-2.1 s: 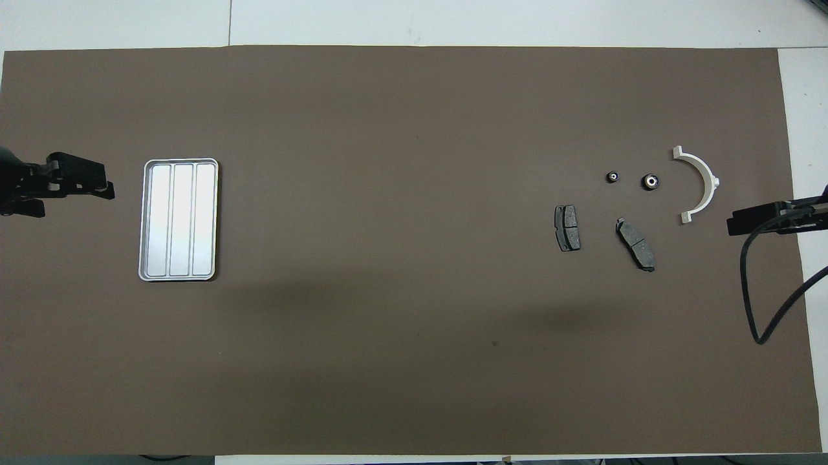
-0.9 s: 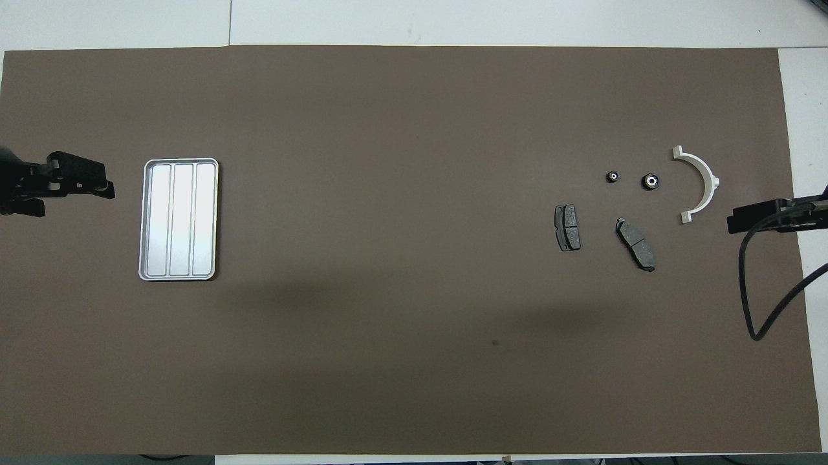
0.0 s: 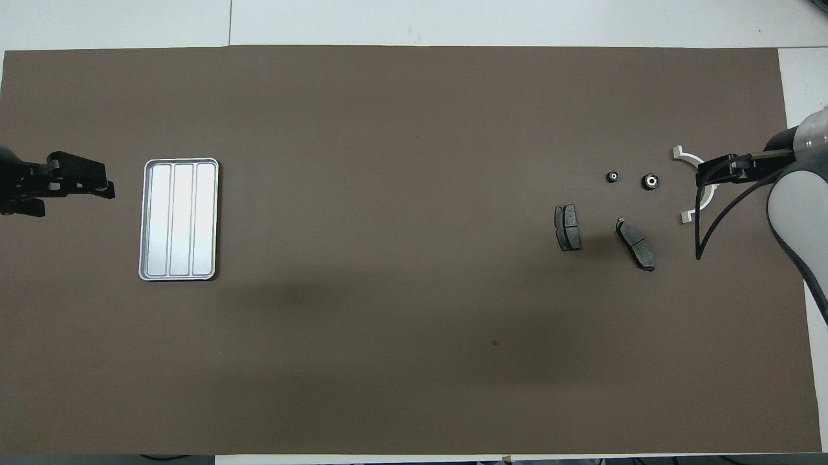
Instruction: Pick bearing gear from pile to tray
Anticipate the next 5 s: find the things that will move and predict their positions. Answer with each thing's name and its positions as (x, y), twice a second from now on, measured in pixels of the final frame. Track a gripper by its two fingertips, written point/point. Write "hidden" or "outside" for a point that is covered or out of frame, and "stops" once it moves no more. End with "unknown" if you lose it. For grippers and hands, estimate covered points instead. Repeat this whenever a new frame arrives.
robot's right gripper: (760, 178)/(701, 180) (732, 169)/(682, 172) (712, 162)/(664, 166) (686, 163)/(641, 168) (680, 170)/(636, 174) (679, 176)/(635, 181) (675, 180)/(635, 185) (675, 181)/(635, 185) (670, 185)/(634, 189) (662, 186)/(643, 188) (662, 176)/(646, 178)

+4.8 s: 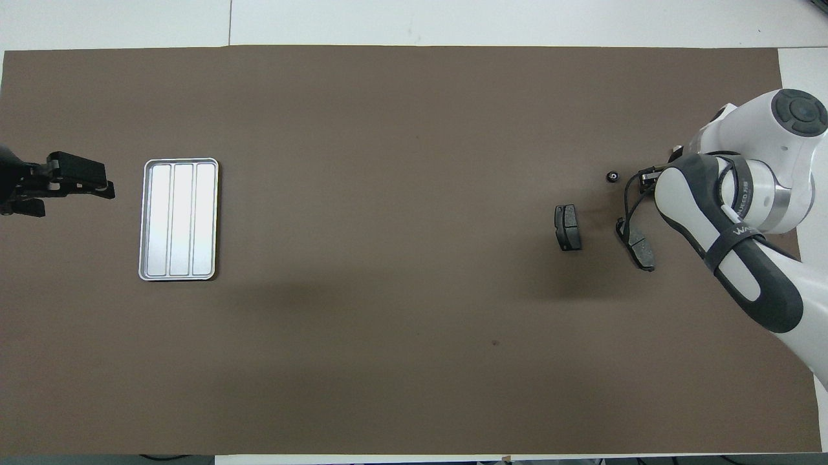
robot's left gripper: (106, 189)/(39, 207) (106, 189)/(39, 207) (106, 189)/(39, 207) (106, 189)/(39, 207) (106, 189)/(39, 207) (106, 189)/(39, 207) (107, 190)/(40, 207) (110, 192)/(44, 209) (150, 198)/(84, 212) (273, 204)/(214, 221) (379, 206)/(332, 225)
robot's right gripper: (659, 186)/(644, 187) (667, 156)/(651, 158) (551, 173)/(531, 171) (439, 227)/(421, 224) (432, 239)/(415, 237) (427, 244)/(411, 242) (430, 246)/(414, 244) (472, 219)/(426, 210) (614, 142)/(563, 142) (659, 145)/(611, 151) (645, 163)/(600, 169)

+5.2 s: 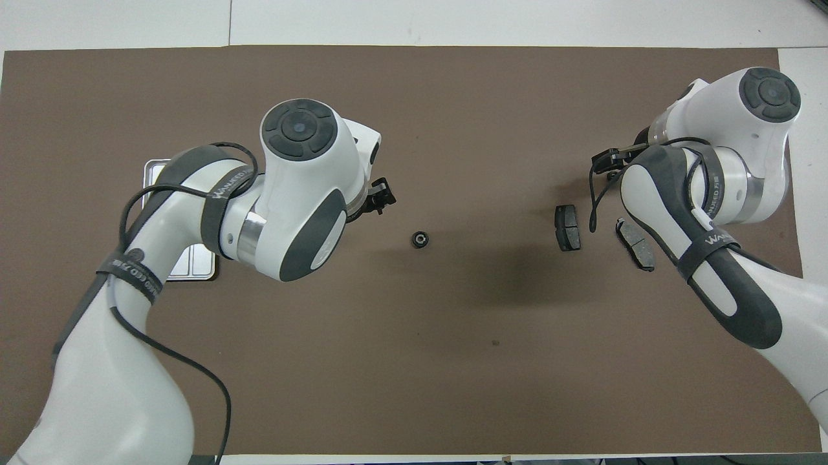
robot's left gripper: (402, 206)/(358, 226) (432, 221)/(391, 243) (442, 238)/(402, 260) (440, 233)/(402, 255) (436, 231)/(400, 252) (430, 228)/(399, 247) (427, 231)/(403, 245) (424, 233)/(409, 243) (400, 223)/(387, 232) (294, 201)/(277, 208) (223, 219)/(205, 223)
robot's right gripper: (648, 167)/(604, 174) (650, 170)/(606, 177) (638, 171)/(599, 178) (639, 172)/(600, 178) (636, 172)/(597, 179) (627, 172)/(601, 177) (619, 172)/(609, 174) (629, 158)/(618, 160) (603, 159)/(591, 160) (542, 186)/(530, 185) (436, 254)/(424, 252)

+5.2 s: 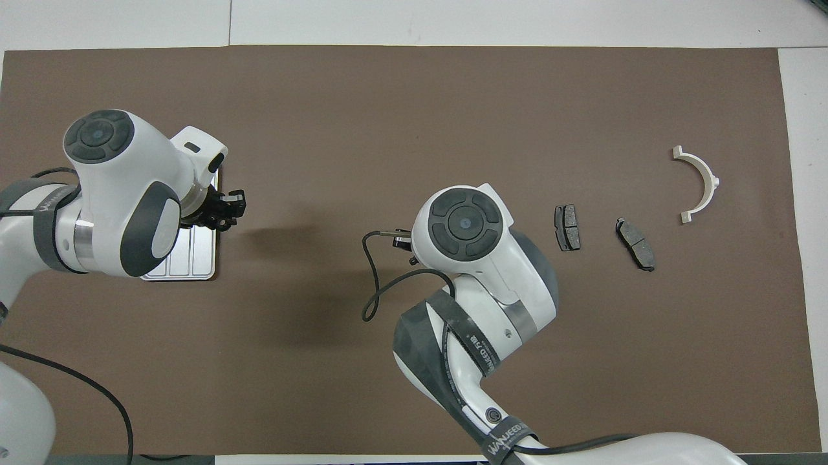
robot's left gripper: (207, 220)/(190, 223) (191, 221)/(174, 224) (195, 232)/(178, 234) (195, 232)/(173, 235) (204, 203)/(157, 211) (317, 205)/(272, 222) (422, 227)/(379, 247) (435, 244)/(394, 261) (435, 243)/(396, 263) (436, 249)/(405, 266) (429, 252)/(413, 261)
robot's right gripper: (436, 254)/(424, 252) (426, 257)/(415, 255) (428, 257)/(413, 255) (456, 242)/(412, 231) (567, 171)/(516, 165) (698, 164)/(635, 168) (767, 211)/(696, 212) (797, 217)/(722, 215) (798, 215)/(724, 214) (819, 217)/(742, 213) (824, 218)/(746, 215)

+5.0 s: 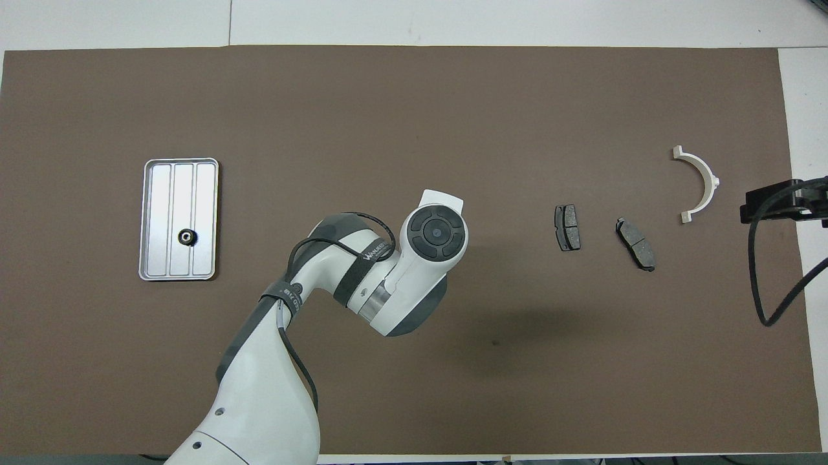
robot's left gripper: (431, 252)/(413, 262) (422, 253)/(412, 259) (327, 211)/(315, 217) (198, 192)/(185, 195) (171, 192)/(158, 194) (170, 189)/(158, 191) (175, 189)/(163, 191) (185, 186)/(146, 193) (155, 176)/(105, 185) (89, 181)/(26, 194) (65, 193)/outside

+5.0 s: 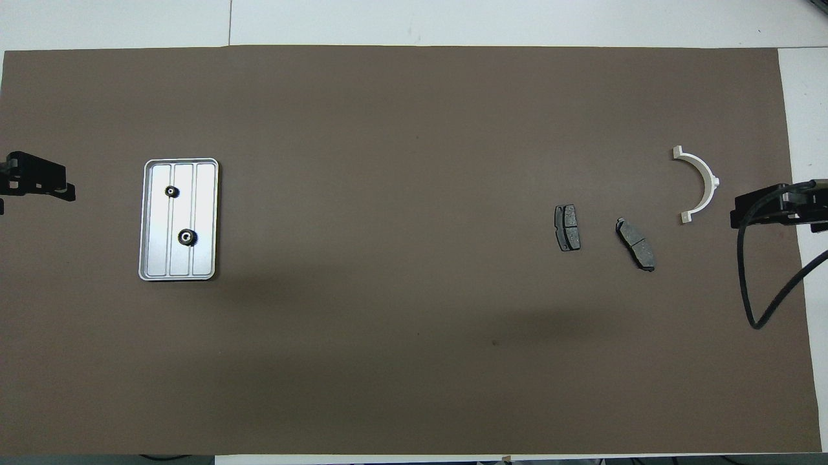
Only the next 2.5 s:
robot's left gripper: (65, 192)/outside (58, 205)/outside (70, 221)/(3, 235) (60, 204)/outside (62, 198)/outside (58, 196)/outside

